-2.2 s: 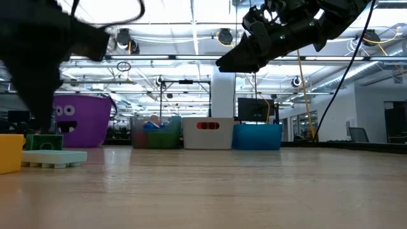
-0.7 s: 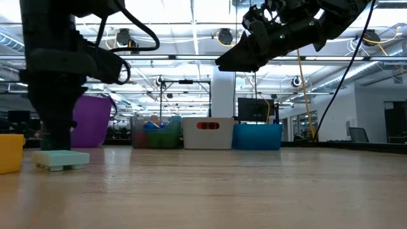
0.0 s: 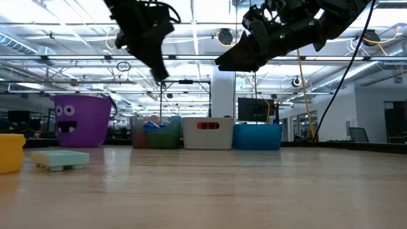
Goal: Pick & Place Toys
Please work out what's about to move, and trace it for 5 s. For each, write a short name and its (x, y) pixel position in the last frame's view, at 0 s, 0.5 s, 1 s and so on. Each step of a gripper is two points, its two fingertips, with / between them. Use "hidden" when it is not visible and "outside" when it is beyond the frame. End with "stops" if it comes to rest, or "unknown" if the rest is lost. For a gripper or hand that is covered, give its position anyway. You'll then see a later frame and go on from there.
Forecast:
dark green block: (159, 75) (165, 101) (165, 122) (165, 127) stops
flat mint block: (60, 160) (60, 160) (60, 160) (60, 160) (60, 160) (60, 160) (59, 154) (61, 151) (113, 117) (165, 79) (164, 72)
robot's left gripper: (159, 72)/(164, 72) (165, 96)/(169, 96) (162, 115)/(169, 115) (164, 103)/(175, 102) (177, 45)/(179, 32) (121, 35)/(91, 16) (93, 129)/(62, 133) (85, 165)/(64, 174) (114, 155)/(105, 161) (171, 74)/(171, 77) (170, 73)/(174, 72)

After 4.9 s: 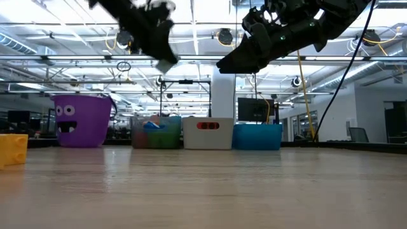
flat mint block: (166, 64) (156, 107) (151, 122) stops
green block: hidden hidden hidden hidden hidden hidden hidden (58, 134) (128, 92) (146, 103) (145, 113)
yellow rectangular block: (12, 149) (12, 149) (12, 149) (12, 149) (12, 149) (12, 149) (27, 149) (99, 149) (114, 149) stops
yellow curved block: (1, 153) (1, 153) (1, 153) (1, 153) (1, 153) (1, 153) (3, 153) (12, 154) stops
robot's left gripper: (173, 62)/(177, 61) (160, 104)/(167, 102) (155, 104)/(168, 102) (156, 90)/(170, 79) (121, 94)/(121, 72) outside outside (63, 140)/(56, 143) (151, 82)/(157, 82) (148, 103)/(156, 104) (148, 112)/(162, 115)

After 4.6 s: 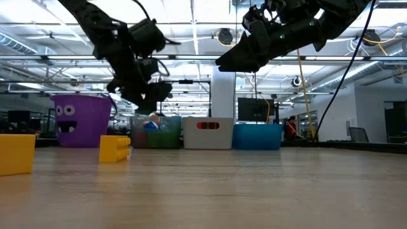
green block: (146, 108) (145, 114) (144, 120) (144, 125) (144, 125) (144, 125) hidden hidden (144, 125) stops
yellow rectangular block: (114, 149) (114, 149) (114, 149) (116, 149) (124, 149) (129, 148) (149, 129) (155, 106) (159, 100) (163, 116) (163, 121)
robot's left gripper: (149, 107)/(157, 109) (150, 111)/(165, 114) (173, 102)/(185, 95) (140, 118)/(152, 98) (114, 137)/(128, 125) (116, 160)/(127, 155) (142, 147)/(145, 147) (160, 75)/(165, 72) (160, 108)/(166, 106) (163, 115)/(172, 113) (170, 91)/(182, 83)

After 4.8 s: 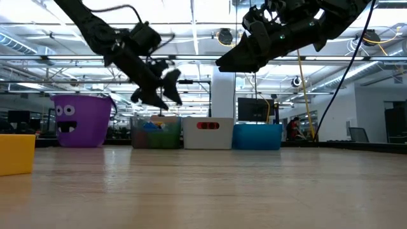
yellow curved block: (14, 155) (14, 155) (14, 155) (13, 152) (12, 149) (11, 147) (11, 147) (11, 147) (16, 146) (70, 123) (140, 94)
robot's left gripper: (169, 109)/(182, 105) (162, 64)/(164, 47) (55, 88)/outside (65, 150)/(25, 150) (115, 148)/(111, 151) (58, 131)/(55, 126) (3, 127)/(14, 126) outside/(14, 136) outside/(18, 142) (59, 127)/(69, 127) (145, 77)/(152, 76)

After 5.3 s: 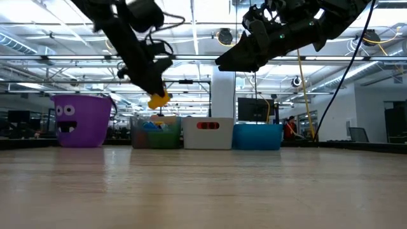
yellow curved block: (159, 100) (161, 116) (165, 109) (163, 116) (162, 122) stops
robot's left gripper: (158, 94)/(164, 94) (160, 111)/(166, 112) (164, 104)/(169, 105) (164, 104)/(169, 106) (163, 95)/(172, 94) (121, 28)/(126, 13) (89, 32)/(90, 10) (110, 64)/(108, 48) (104, 69)/(103, 55) (107, 76)/(105, 67) (107, 76)/(105, 67)
robot's right gripper: (219, 63)/(222, 67) (220, 64)/(222, 68) (220, 64)/(222, 68) (220, 64)/(222, 68) (220, 64)/(222, 68) (220, 64)/(222, 69) (220, 64)/(222, 68) (230, 55)/(231, 61) (281, 16)/(277, 24) outside/(298, 3) (305, 33)/(298, 43)

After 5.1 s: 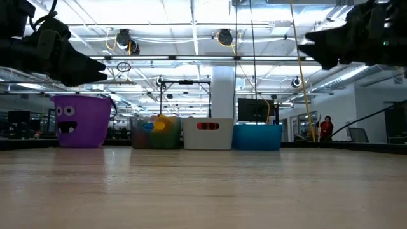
robot's right gripper: (306, 40)/(299, 48) (316, 33)/(308, 40) (315, 61)/(307, 66) stops

